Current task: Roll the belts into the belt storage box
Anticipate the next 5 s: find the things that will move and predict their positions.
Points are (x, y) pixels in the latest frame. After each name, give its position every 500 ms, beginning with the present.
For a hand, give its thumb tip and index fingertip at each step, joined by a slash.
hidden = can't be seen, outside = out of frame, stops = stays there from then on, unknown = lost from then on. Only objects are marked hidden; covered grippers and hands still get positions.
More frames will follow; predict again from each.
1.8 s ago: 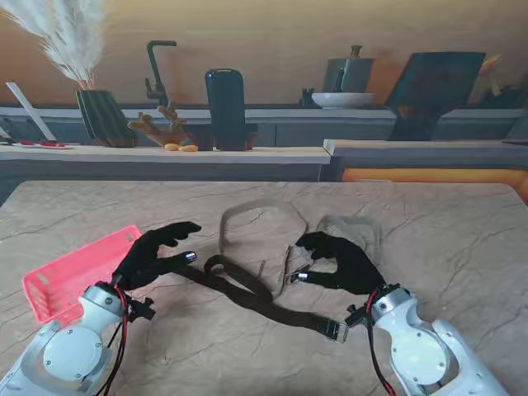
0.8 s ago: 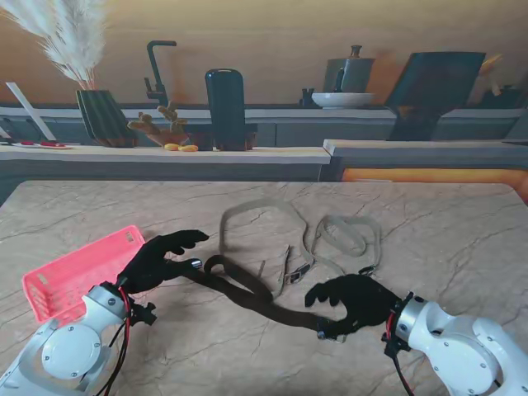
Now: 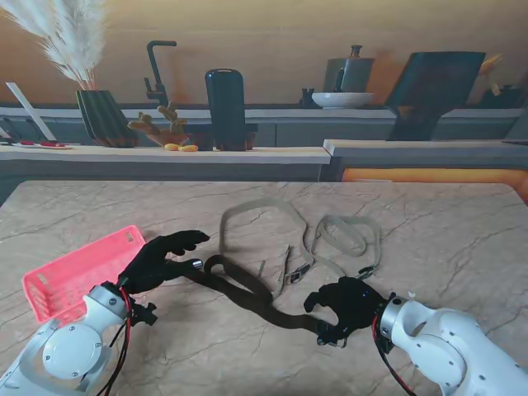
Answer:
dark brown belt: (247, 293) (247, 294) (247, 294) (241, 290) (237, 282) (235, 275) (233, 270) (233, 269) (232, 269) stops
left robot hand: (201, 264)/(209, 238) (201, 264)/(209, 238) (201, 264)/(209, 238) (215, 263)/(220, 238) (235, 267)/(239, 238) (246, 261)/(250, 240) (254, 255)/(257, 242) (260, 258)/(261, 245) (266, 261)/(265, 248) (268, 259)/(265, 246) (273, 256)/(267, 243)
right robot hand: (318, 341)/(307, 309) (315, 339)/(306, 309) (310, 333)/(306, 317) (296, 318)/(295, 306) (285, 276)/(281, 268) (273, 246)/(267, 242) (263, 228)/(256, 225) (257, 231)/(250, 226) (252, 233)/(245, 227) (250, 222)/(247, 216) (243, 220)/(240, 214)

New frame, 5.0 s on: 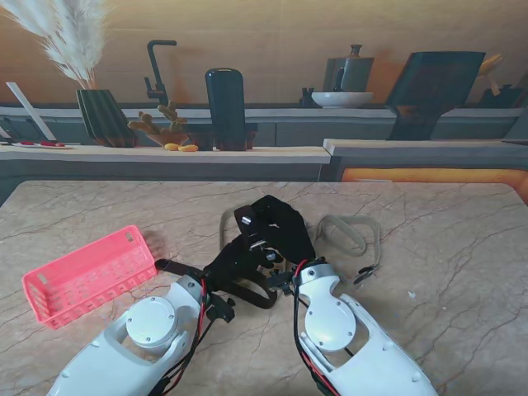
left robot hand: (273, 256)/(267, 243) (272, 252)/(270, 247) (272, 247)/(272, 250) (272, 247)/(274, 251) (274, 247)/(273, 251) (273, 251)/(272, 247) (272, 252)/(273, 243) (275, 258)/(276, 247) stops
right robot hand: (243, 219)/(240, 214) (245, 219)/(242, 213) (248, 219)/(244, 212) (247, 220)/(244, 213) (253, 222)/(250, 216) (257, 228)/(255, 218) (276, 241)/(274, 221) (276, 250)/(270, 218) (272, 252)/(264, 219) (269, 248)/(266, 228) (271, 238)/(270, 222)

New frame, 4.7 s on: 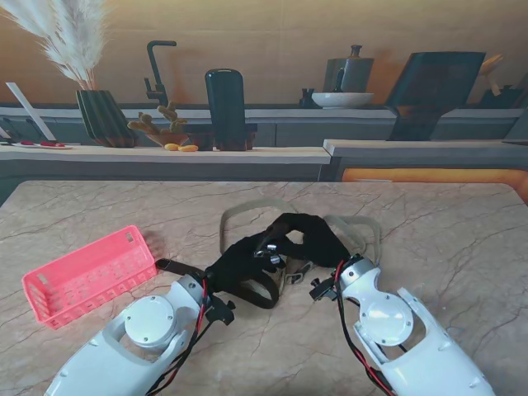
dark brown belt: (239, 269) (243, 265) (248, 261) (248, 264) (246, 268) stops
left robot hand: (278, 259)/(278, 247) (275, 261)/(277, 249) (272, 262)/(275, 251) (273, 265)/(276, 256) (273, 259)/(278, 254) (267, 253)/(278, 257) (252, 245)/(271, 250) (253, 241)/(271, 254) (255, 241)/(273, 252) (257, 240)/(274, 247) (261, 245)/(274, 244)
right robot hand: (268, 247)/(267, 231) (273, 231)/(272, 216) (278, 216)/(277, 202) (273, 223)/(273, 209) (264, 234)/(263, 223) (262, 247)/(258, 233) (259, 257)/(254, 232) (258, 262)/(256, 236) (261, 262)/(259, 230) (265, 261)/(262, 222) (267, 258)/(264, 220)

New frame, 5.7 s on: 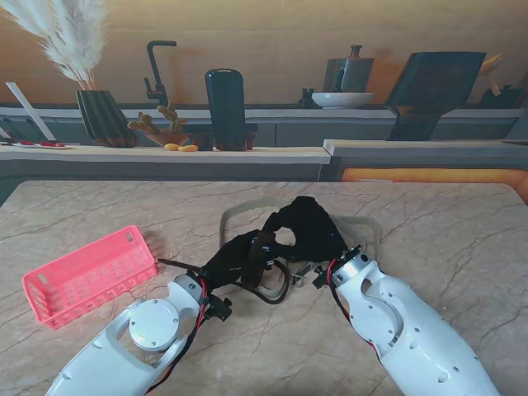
dark brown belt: (246, 270) (250, 262) (251, 257) (253, 258) (256, 262) (258, 261) (259, 256) (259, 257) (256, 262) (254, 267) (253, 272)
left robot hand: (271, 261)/(271, 243) (271, 259)/(272, 241) (271, 256)/(273, 241) (272, 254)/(274, 243) (274, 258)/(275, 246) stops
right robot hand: (264, 248)/(263, 232) (272, 229)/(272, 213) (272, 213)/(272, 196) (273, 207)/(273, 191) (278, 207)/(277, 192) (279, 202)/(278, 187) (277, 194)/(277, 177) (278, 194)/(278, 178) (279, 203)/(278, 188) (272, 220)/(270, 206) (267, 237)/(265, 224)

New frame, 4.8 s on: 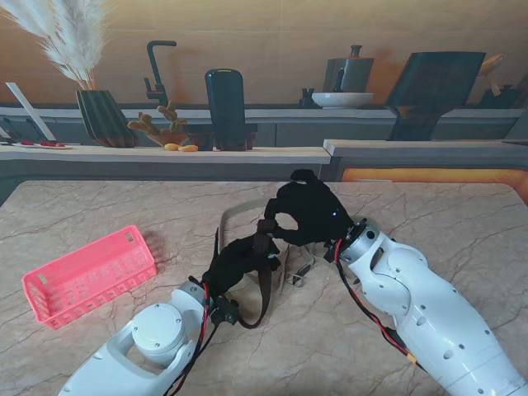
dark brown belt: (253, 271) (253, 272) (251, 272) (248, 271) (247, 269) (249, 263) (252, 267) (254, 269) (253, 271) (255, 259) (251, 244)
left robot hand: (274, 256)/(276, 247) (270, 257)/(276, 252) (259, 255)/(274, 256) (252, 251)/(270, 258) (250, 246)/(270, 250) (254, 244)/(275, 243) (273, 262)/(276, 247) (280, 269)/(278, 250) (279, 271)/(278, 253) (273, 260)/(276, 245) (275, 263)/(281, 247)
right robot hand: (268, 233)/(266, 220) (266, 243)/(263, 229) (262, 251)/(258, 231) (261, 261)/(255, 230) (258, 262)/(260, 232) (276, 252)/(266, 229) (284, 253)/(278, 214) (277, 251)/(269, 213) (271, 253)/(269, 226) (273, 237)/(274, 215) (273, 214)/(274, 190)

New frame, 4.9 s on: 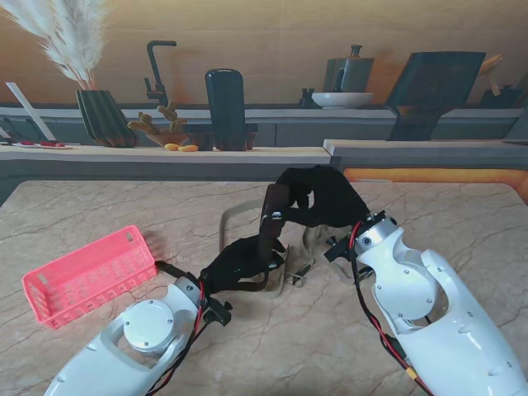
dark brown belt: (252, 246) (250, 234) (252, 236) (248, 243) (245, 252) (243, 259) (240, 264) (239, 265) (240, 267) (242, 269) (243, 271)
left robot hand: (276, 264)/(281, 247) (275, 254)/(277, 245) (274, 252)/(276, 246) (274, 255)/(276, 250) (273, 255)/(275, 251) (265, 253)/(273, 256) (257, 253)/(271, 260) (251, 255)/(268, 251) (251, 251)/(267, 257) (253, 245)/(268, 258) (252, 243)/(271, 253)
right robot hand: (273, 215)/(275, 192) (271, 203)/(272, 178) (274, 201)/(273, 177) (266, 208)/(267, 185) (259, 224)/(260, 204) (257, 240)/(256, 217) (257, 254)/(252, 224) (260, 261)/(252, 225) (259, 269)/(255, 237) (258, 264)/(259, 236) (262, 264)/(261, 234)

